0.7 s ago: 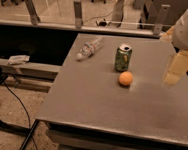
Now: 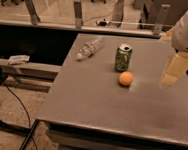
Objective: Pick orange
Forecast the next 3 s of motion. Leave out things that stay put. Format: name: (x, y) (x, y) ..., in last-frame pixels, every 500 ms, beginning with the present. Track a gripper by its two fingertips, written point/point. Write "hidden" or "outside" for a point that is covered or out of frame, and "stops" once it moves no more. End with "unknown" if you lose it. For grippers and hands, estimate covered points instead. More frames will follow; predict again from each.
robot gripper: (164, 87)/(160, 40) (144, 95)/(151, 53) (132, 96)/(146, 59) (124, 93)/(142, 61) (117, 90)/(137, 63) (116, 90)/(134, 68) (117, 84)/(126, 73)

